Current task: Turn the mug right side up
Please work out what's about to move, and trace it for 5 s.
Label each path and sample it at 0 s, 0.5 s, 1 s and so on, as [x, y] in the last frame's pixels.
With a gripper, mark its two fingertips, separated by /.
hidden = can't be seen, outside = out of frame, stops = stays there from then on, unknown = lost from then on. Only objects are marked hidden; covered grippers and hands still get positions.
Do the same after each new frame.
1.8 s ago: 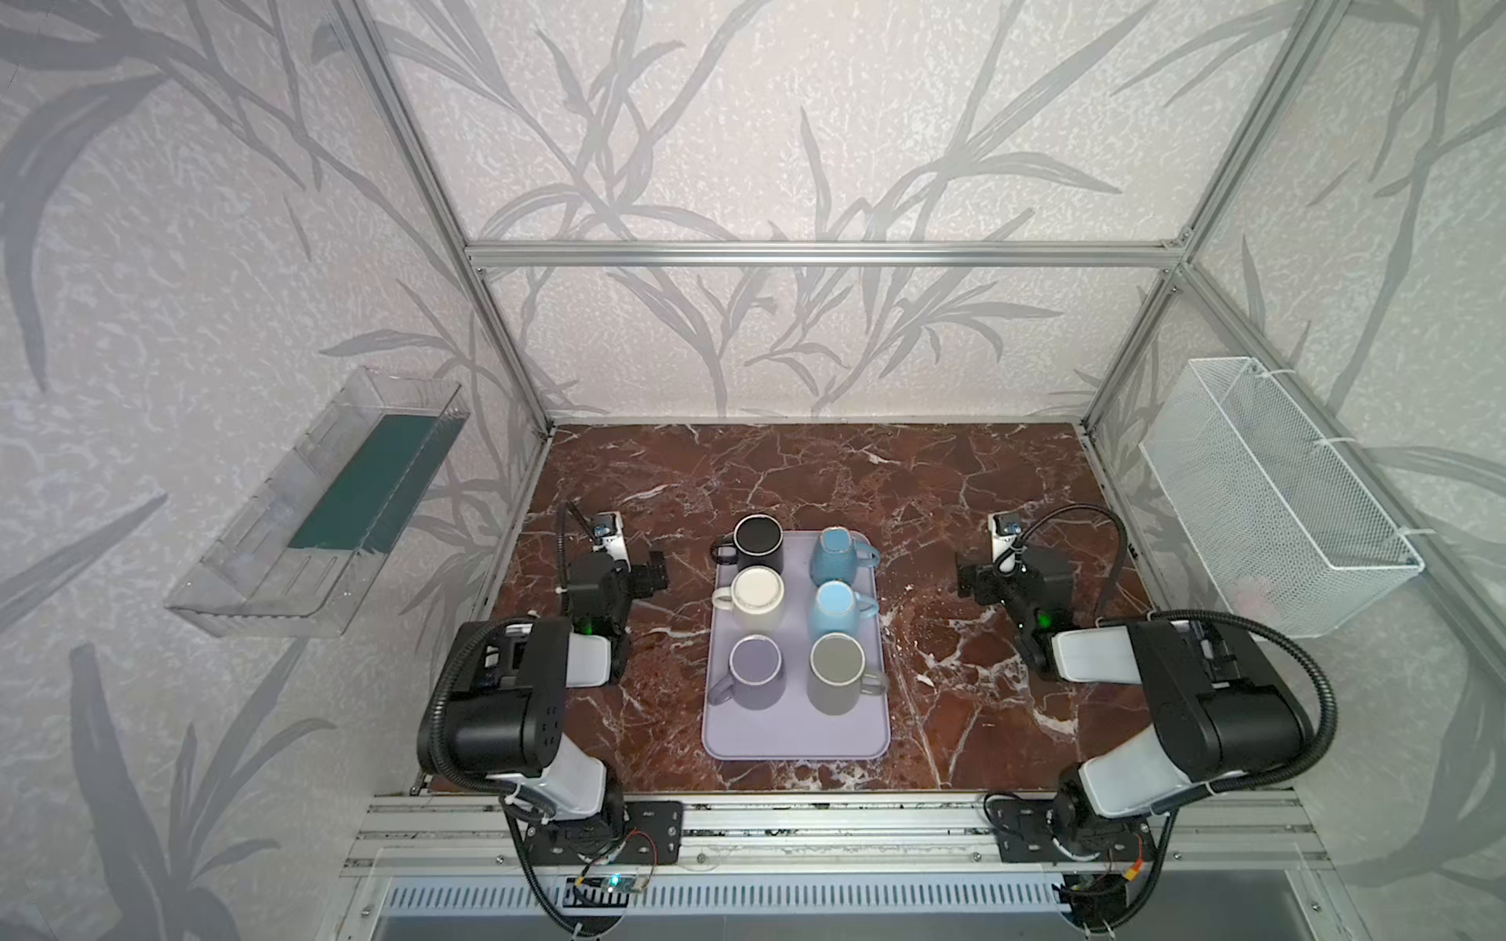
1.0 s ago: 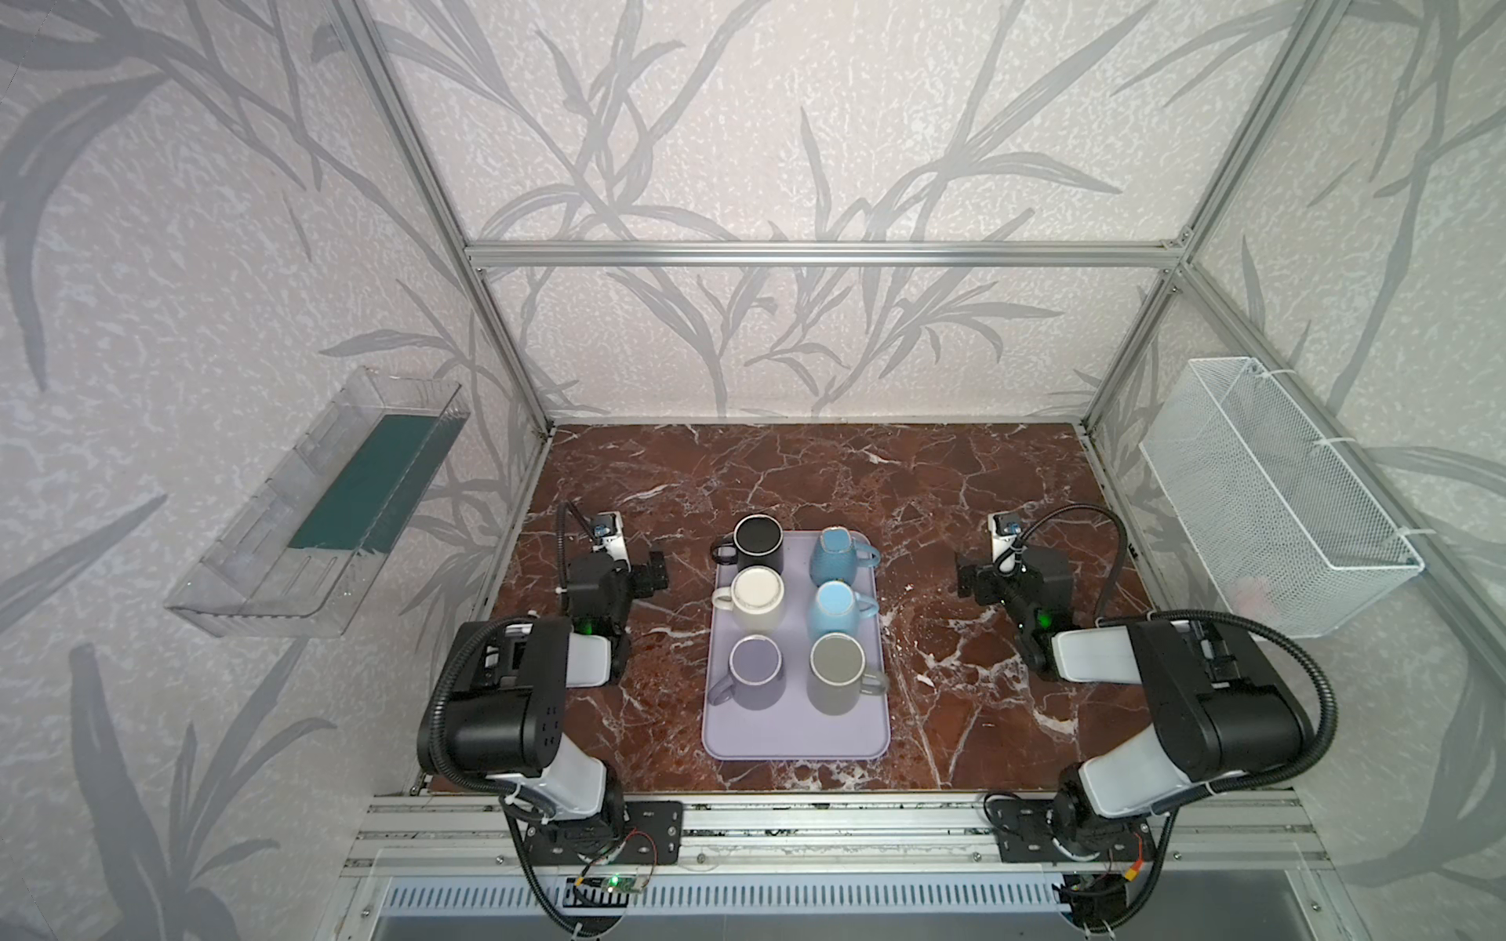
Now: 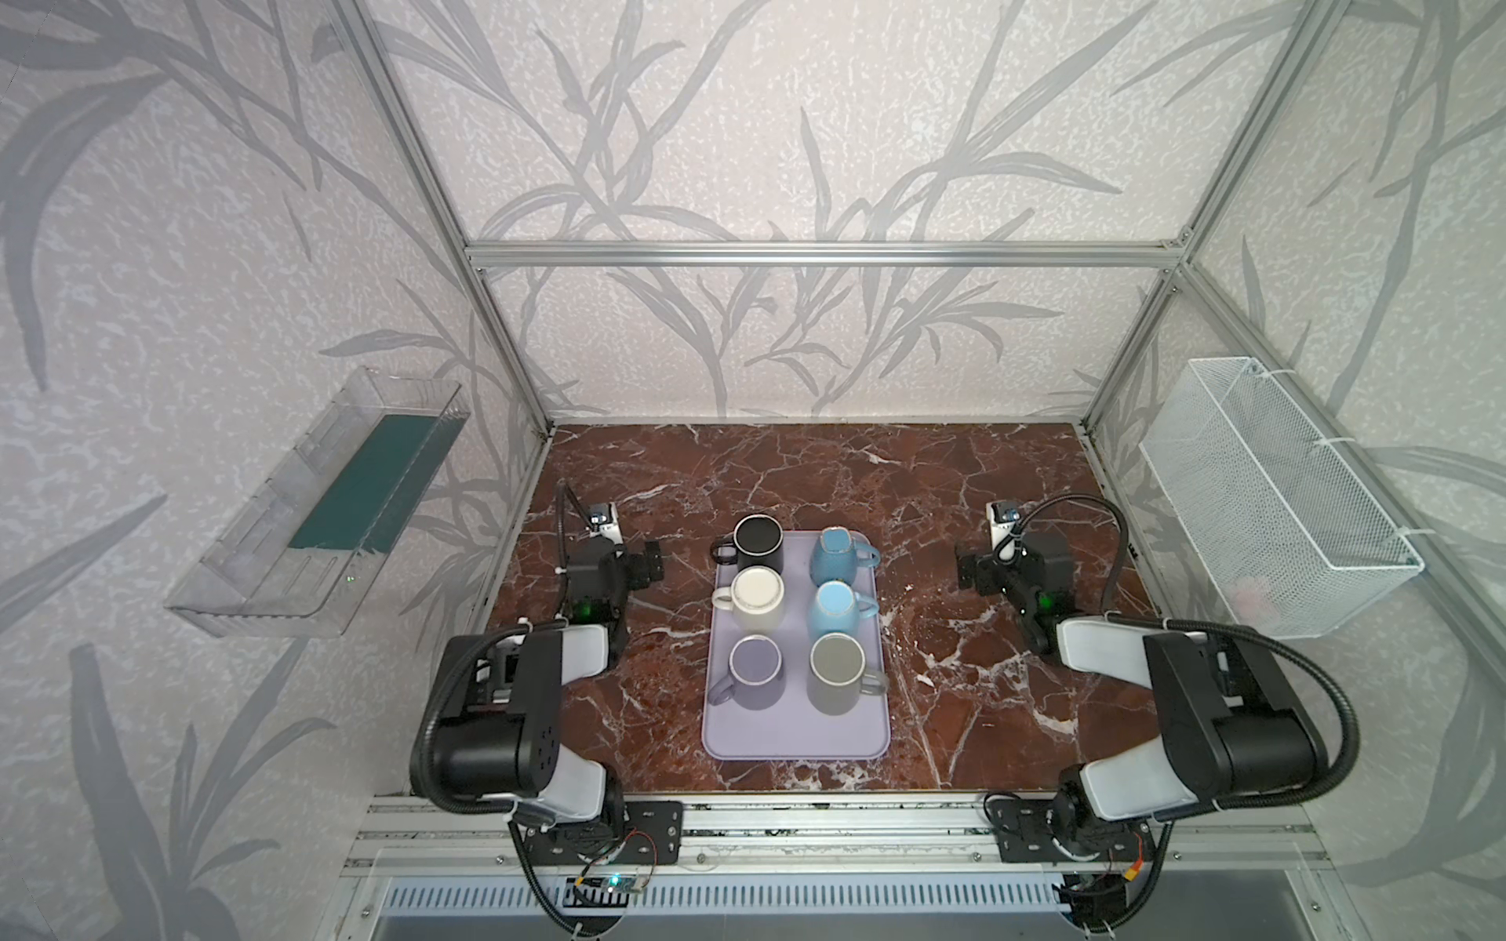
robot's left gripper: [594, 545]/[649, 538] [589, 516]/[647, 499] [603, 521]/[659, 505] stops
robot's right gripper: [957, 548]/[1011, 538] [903, 531]/[950, 506] [878, 657]/[905, 610] [890, 707]/[901, 658] [873, 706]/[880, 668] [867, 698]/[872, 669] [868, 694]/[872, 669] [870, 691]/[873, 673] [868, 688]/[871, 673] [867, 682]/[869, 673] [868, 673]/[870, 664]

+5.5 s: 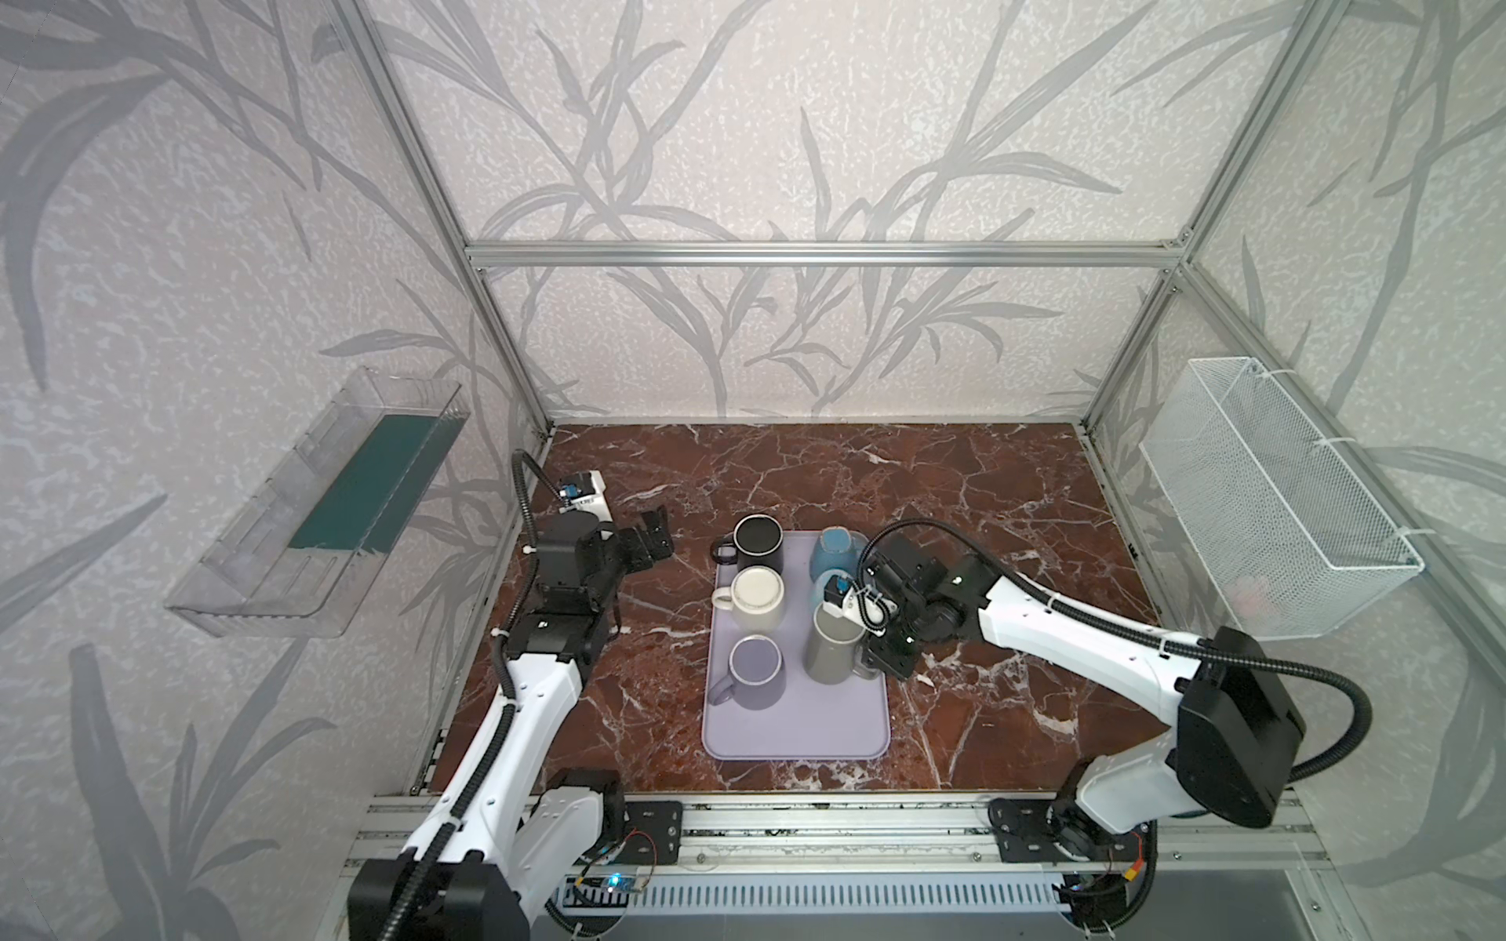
grey mug: [835, 642] [833, 627] [829, 606] [825, 576] [823, 542] [812, 504] [798, 469] [788, 453] [782, 445] [777, 436] [772, 435]
robot's left gripper: [606, 524]/[662, 509] [624, 524]/[676, 510] [651, 510]/[700, 496] [682, 521]/[724, 507] [716, 532]/[748, 521] [741, 534]/[762, 521] [764, 520]/[775, 507] [773, 499]/[776, 490] [779, 484]/[778, 479] stops
robot's right gripper: [866, 663]/[870, 656] [859, 661]/[864, 655] [852, 638]/[857, 632] [848, 608]/[853, 604] [838, 577]/[843, 574] [826, 529]/[831, 527] [809, 506]/[813, 505] [800, 488]/[802, 487] [794, 477]/[795, 477] stops

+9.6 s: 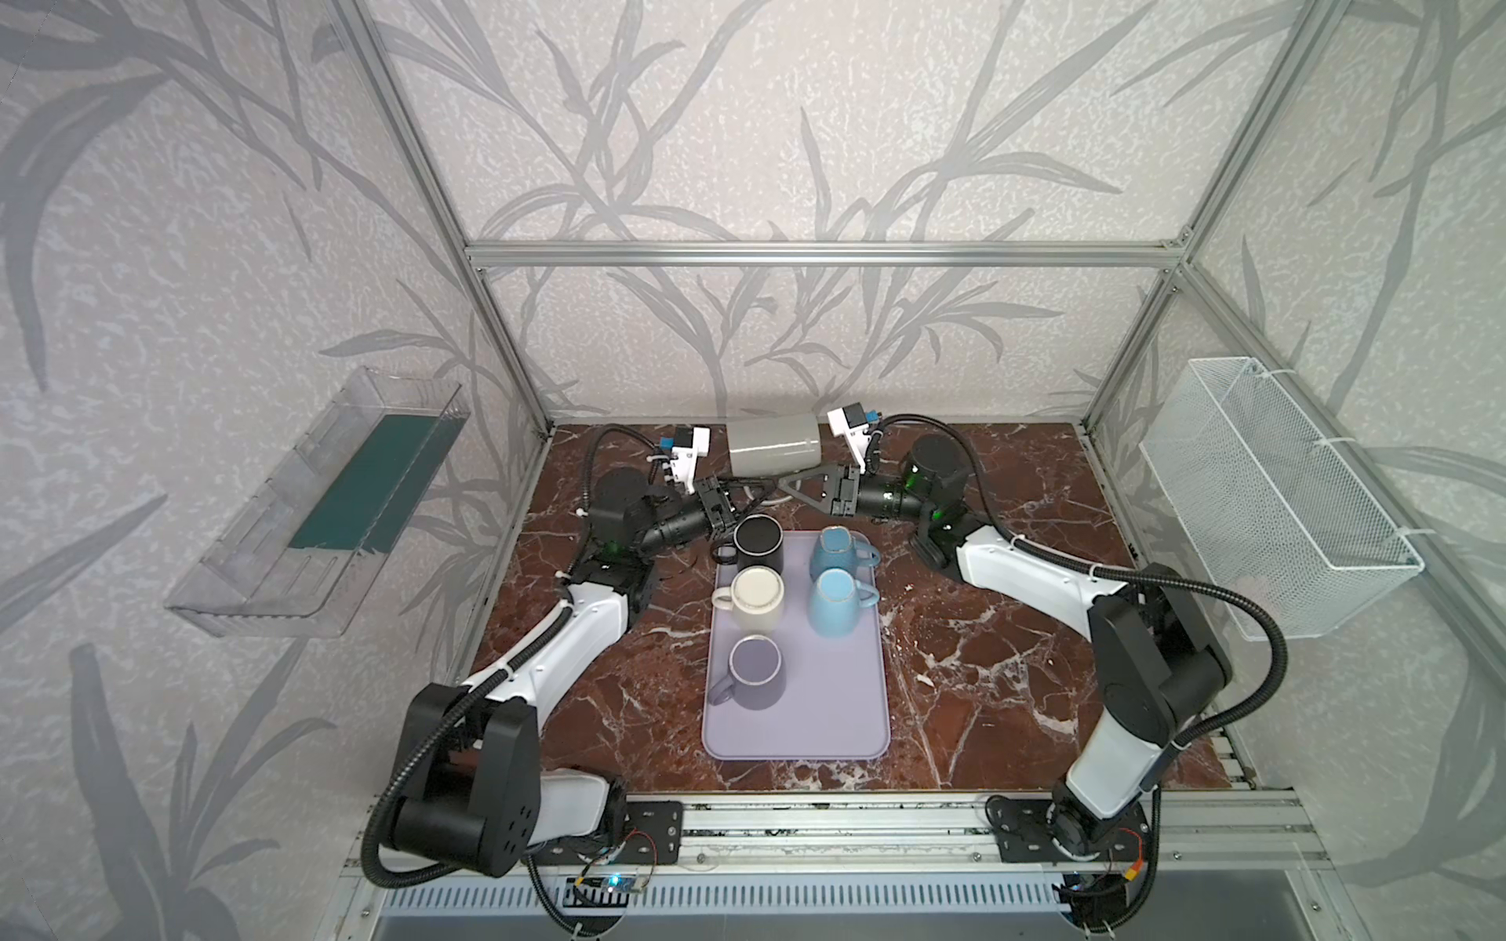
grey mug: [774, 447] [771, 450] [768, 452] [757, 453] [737, 455] [699, 454] [680, 473] [664, 475] [653, 469] stops
robot's left gripper: [773, 488]/[774, 486] [770, 489]/[771, 487] [766, 489]/[767, 486] [758, 484]/[759, 481] [742, 487]/[745, 485] [706, 483]/[709, 480] [682, 498]/[687, 495] [662, 497]/[667, 496] [650, 478]/[656, 478] stops
robot's right gripper: [777, 483]/[778, 484] [777, 486]/[779, 488] [775, 486]/[776, 489] [775, 487]/[776, 490] [776, 497]/[778, 501] [806, 503]/[809, 506] [846, 504]/[849, 507] [863, 510]/[866, 514] [883, 511]/[886, 515] stops

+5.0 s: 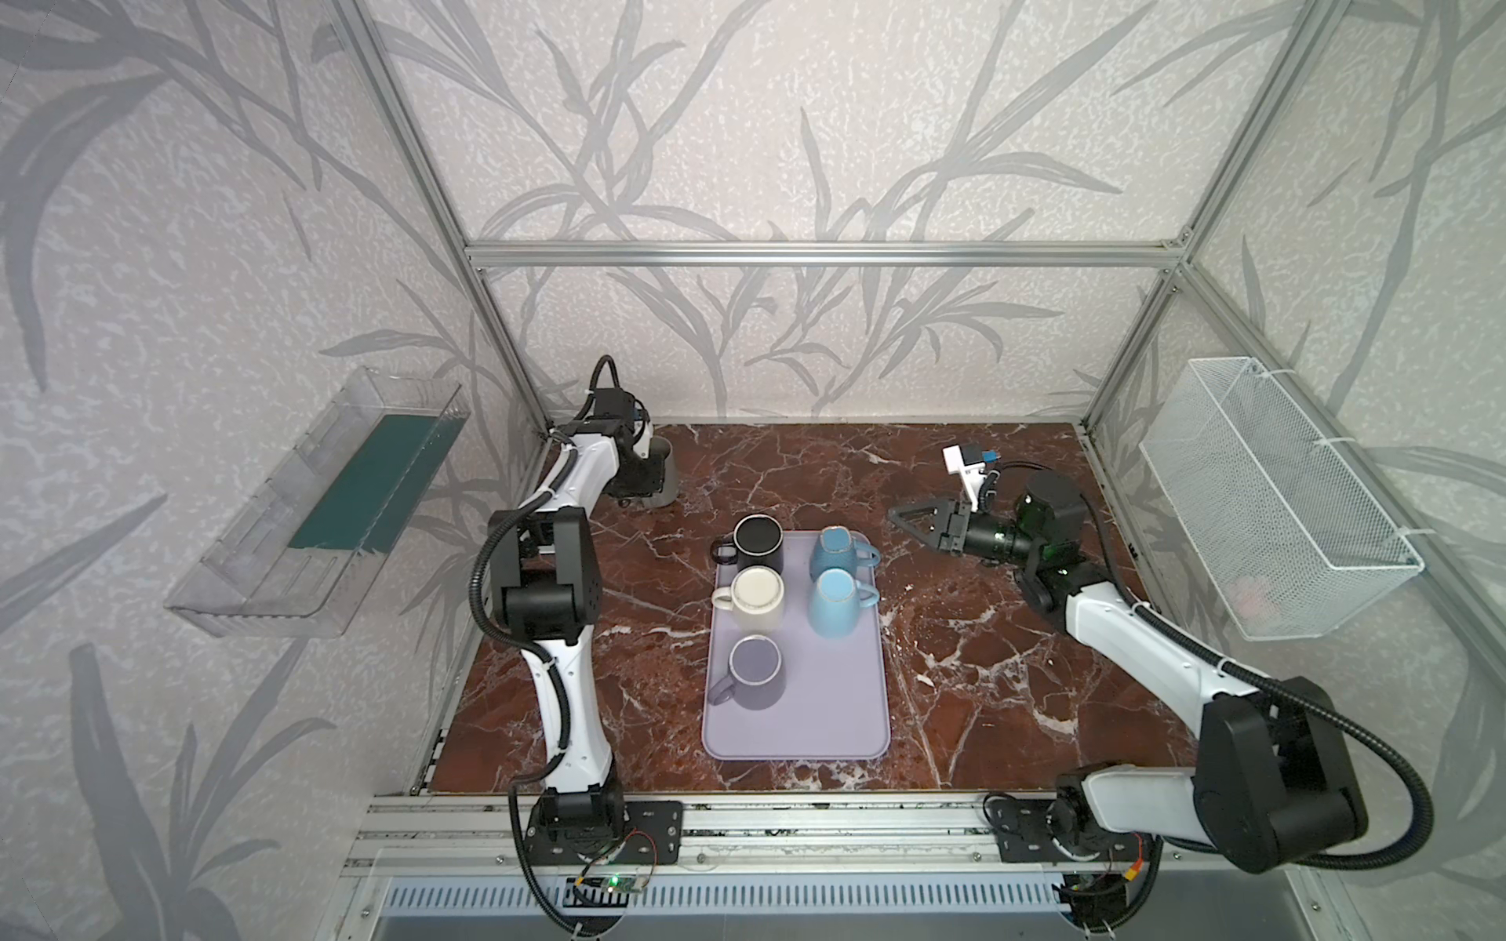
robot's left gripper: [649, 487]/[654, 487] [649, 483]/[654, 483] [644, 481]/[654, 482] [627, 475]/[659, 476] [614, 468]/[650, 467] [620, 504]/[658, 498] [620, 533]/[657, 523] stops
robot's right gripper: [889, 513]/[892, 516] [889, 515]/[892, 519] [888, 518]/[892, 522] [887, 524]/[892, 527] [863, 535]/[871, 532] [787, 595]/[798, 578] [748, 696]/[749, 666] [734, 725]/[727, 698] [734, 715]/[725, 691] [728, 706]/[718, 683] [723, 692]/[714, 670]

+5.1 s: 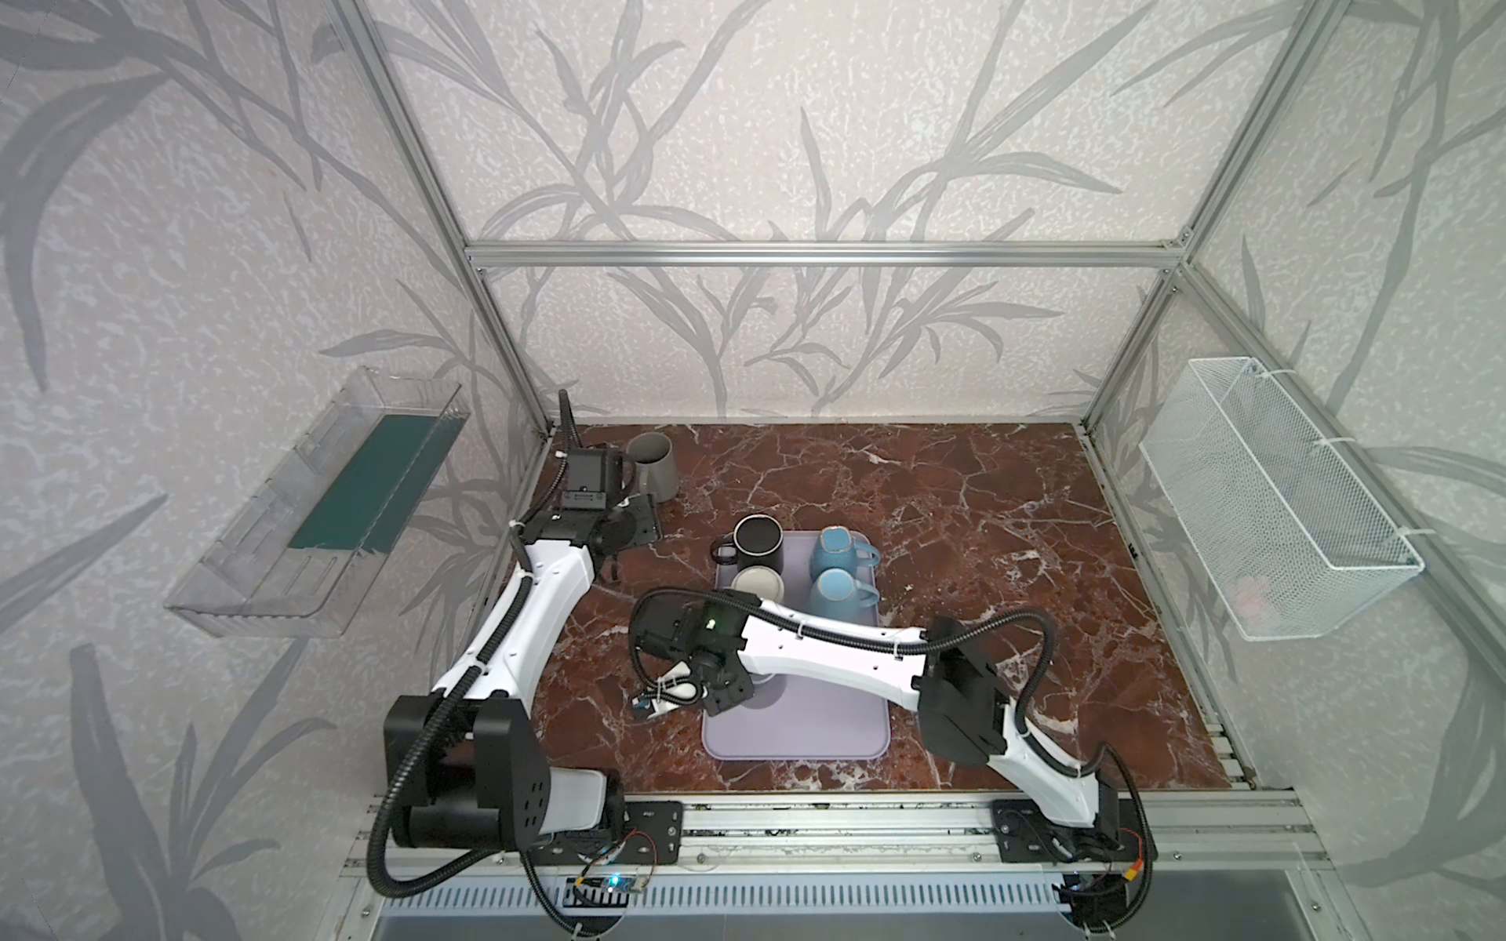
purple mug: [753, 670] [760, 666] [760, 666] [762, 663] [766, 658] [769, 652] [787, 640] [809, 619] [813, 613] [820, 608] [819, 599]
robot's left gripper: [615, 527]/[653, 517] [616, 526]/[653, 517] [616, 526]/[653, 517] [616, 527]/[653, 517] [616, 528]/[653, 518] [616, 526]/[652, 516] [615, 524]/[652, 514] [624, 519]/[659, 510] [654, 503]/[685, 496] [695, 505]/[724, 502] [709, 503]/[738, 500]
robot's right gripper: [723, 690]/[715, 669] [729, 678]/[722, 660] [733, 680]/[726, 662] [733, 684]/[727, 670] [732, 677]/[728, 667] [735, 658]/[732, 648] [750, 640]/[748, 630] [778, 603]/[780, 593] [791, 587]/[792, 579] [804, 573]/[806, 566] [805, 562]/[807, 554]

